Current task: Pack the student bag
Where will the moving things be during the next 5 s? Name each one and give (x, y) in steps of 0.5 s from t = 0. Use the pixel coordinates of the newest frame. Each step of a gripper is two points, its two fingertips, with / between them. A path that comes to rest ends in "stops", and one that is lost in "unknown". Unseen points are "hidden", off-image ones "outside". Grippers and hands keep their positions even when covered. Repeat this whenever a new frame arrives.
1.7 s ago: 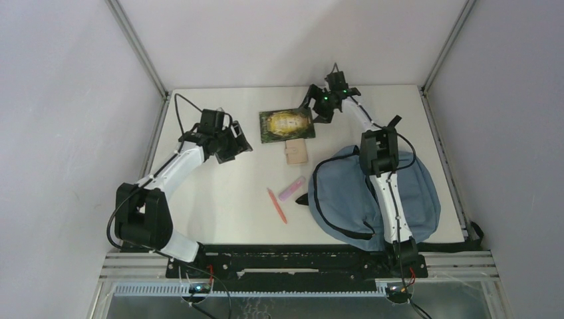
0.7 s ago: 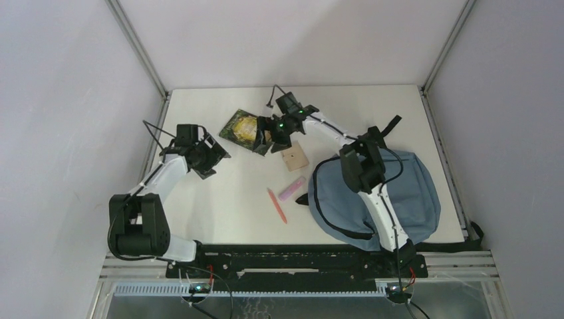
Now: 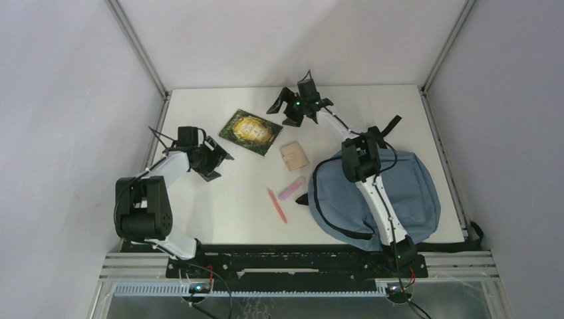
green book with gold cover art: (250, 132) (234, 145) (228, 148) (228, 148) (229, 148) (239, 157) (243, 166) stops
robot's left gripper: (221, 174)/(232, 159) (206, 179)/(216, 162) (191, 168)/(202, 152) (191, 135)/(202, 121) (210, 130)/(221, 120) (235, 133)/(248, 127) (231, 139)/(247, 134) (211, 145)/(229, 138) (220, 163)/(236, 156) (223, 170)/(238, 162) (229, 180)/(242, 169)
robot's right gripper: (268, 113)/(282, 123) (241, 148)/(256, 154) (247, 167)/(264, 169) (266, 165)/(285, 164) (279, 170)/(299, 169) (288, 167)/(308, 167) (275, 164)/(294, 165) (252, 159)/(270, 165) (255, 169)/(268, 177) (256, 170)/(262, 174) (259, 161)/(263, 164)

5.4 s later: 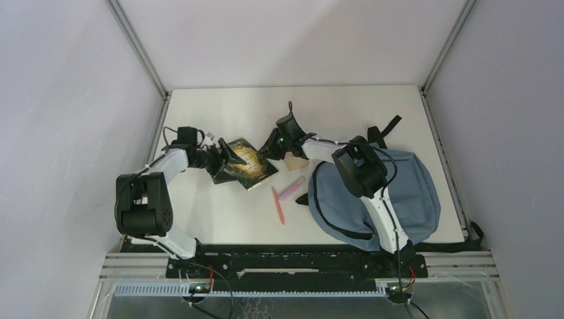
green book with gold cover art: (248, 164) (247, 164) (242, 160) (234, 155) (200, 172) (181, 182) (185, 180) (191, 177) (196, 174) stops
robot's left gripper: (237, 177)/(247, 163) (238, 179)/(245, 168) (234, 172)/(241, 160) (241, 141)/(245, 131) (246, 142)/(249, 132) (191, 150)/(203, 137) (164, 185)/(176, 172) (176, 194)/(185, 182) (217, 186)/(227, 175) (177, 156)/(194, 145) (175, 172)/(194, 161)
robot's right gripper: (257, 154)/(261, 157) (255, 152)/(259, 154) (254, 150)/(258, 152) (240, 166)/(244, 168) (231, 186)/(235, 188) (240, 182)/(246, 185) (246, 176)/(253, 178) (253, 174)/(260, 176) (257, 171)/(265, 173) (256, 172)/(265, 174) (253, 176)/(263, 178)

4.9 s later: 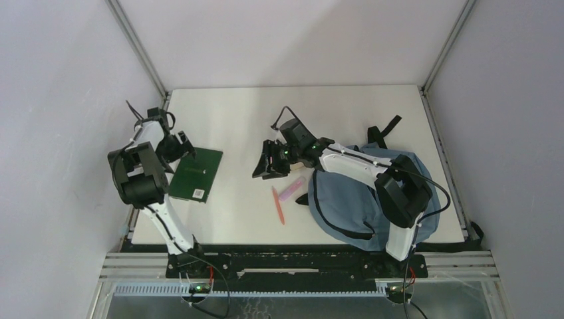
green book with gold cover art: (196, 174) (196, 174) (196, 174) (203, 176) (223, 181) (229, 182) (229, 182) (229, 182) (229, 182) (230, 181) (233, 178)
robot's left gripper: (175, 173)/(194, 161) (192, 170)/(211, 161) (185, 170)/(206, 161) (178, 169)/(197, 159) (206, 180)/(225, 171) (209, 176)/(227, 166) (210, 179)/(228, 168) (203, 183)/(222, 172) (210, 185)/(228, 174) (212, 185)/(229, 174) (215, 183)/(232, 172)
robot's right gripper: (253, 175)/(263, 177) (252, 178)/(262, 180) (252, 177)/(262, 179) (250, 179)/(261, 181) (249, 178)/(260, 182) (248, 177)/(260, 180) (243, 174)/(254, 179) (240, 174)/(251, 179) (239, 174)/(250, 180) (242, 178)/(250, 182) (244, 173)/(251, 179)

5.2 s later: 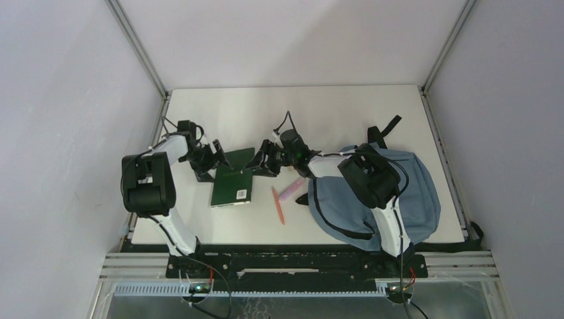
green book with gold cover art: (234, 177) (236, 172) (235, 168) (234, 165) (235, 190) (237, 215) (238, 232) stops
robot's left gripper: (218, 181)/(234, 169) (222, 177)/(237, 166) (222, 174)/(237, 162) (222, 170)/(236, 159) (220, 167)/(235, 155) (240, 174)/(254, 162) (237, 177)/(251, 164) (215, 190)/(234, 178) (208, 208)/(227, 195) (214, 212)/(231, 199) (219, 210)/(236, 196)
robot's right gripper: (244, 168)/(251, 173) (245, 160)/(252, 166) (244, 154)/(250, 162) (243, 150)/(248, 158) (240, 148)/(245, 155) (208, 163)/(210, 169) (220, 165)/(223, 170) (253, 181)/(265, 183) (267, 214)/(281, 222) (254, 229)/(267, 239) (246, 223)/(256, 235)

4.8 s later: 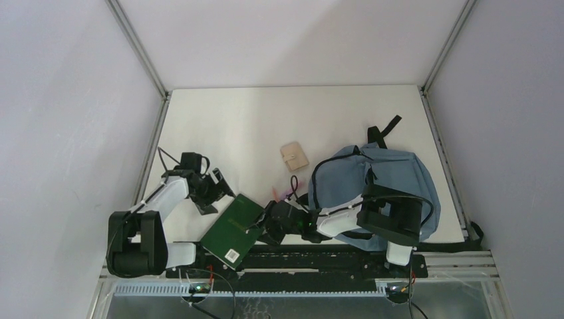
green book with gold cover art: (237, 232) (238, 222) (241, 213) (245, 205) (259, 175) (268, 173) (267, 174) (266, 174) (260, 172) (256, 175) (272, 195)
robot's left gripper: (218, 210)/(234, 197) (221, 203)/(236, 190) (225, 204)/(240, 191) (214, 187)/(231, 175) (209, 171)/(230, 170) (230, 181)/(251, 191) (246, 182)/(268, 196) (258, 181)/(267, 187) (251, 183)/(253, 184) (234, 185)/(235, 185) (247, 203)/(248, 204)
robot's right gripper: (247, 227)/(257, 238) (239, 215)/(249, 225) (248, 201)/(252, 205) (251, 193)/(252, 194) (272, 153)/(274, 154) (278, 154)/(279, 155) (276, 156)/(278, 157) (275, 155)/(277, 156) (262, 154)/(283, 165) (287, 144)/(305, 147) (288, 171)/(301, 163)

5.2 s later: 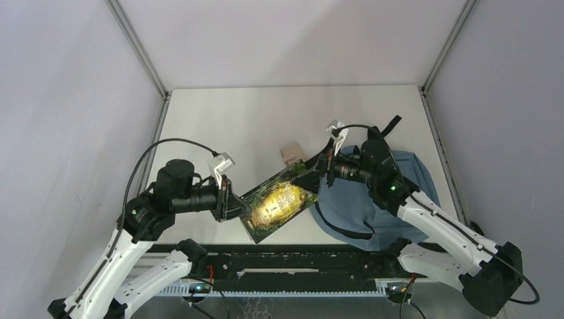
green book with gold cover art: (278, 203) (285, 210) (287, 210) (290, 179) (285, 171) (272, 174) (246, 173) (243, 175) (258, 177) (289, 183) (308, 188)
robot's left gripper: (250, 207)/(251, 208) (255, 212)/(255, 213) (255, 197)/(261, 210) (238, 165)/(253, 174) (254, 177)/(262, 181) (259, 178)/(259, 178) (234, 176)/(236, 175) (232, 179)/(233, 178) (237, 179)/(239, 179) (281, 181)/(282, 180) (308, 184)/(310, 183)
robot's right gripper: (292, 179)/(301, 165) (304, 207)/(300, 190) (302, 201)/(301, 199) (308, 169)/(309, 168) (299, 165)/(300, 165) (293, 168)/(293, 168) (315, 175)/(331, 178) (319, 191)/(331, 189) (341, 178)/(341, 178) (349, 174)/(349, 174) (350, 174)/(350, 174)

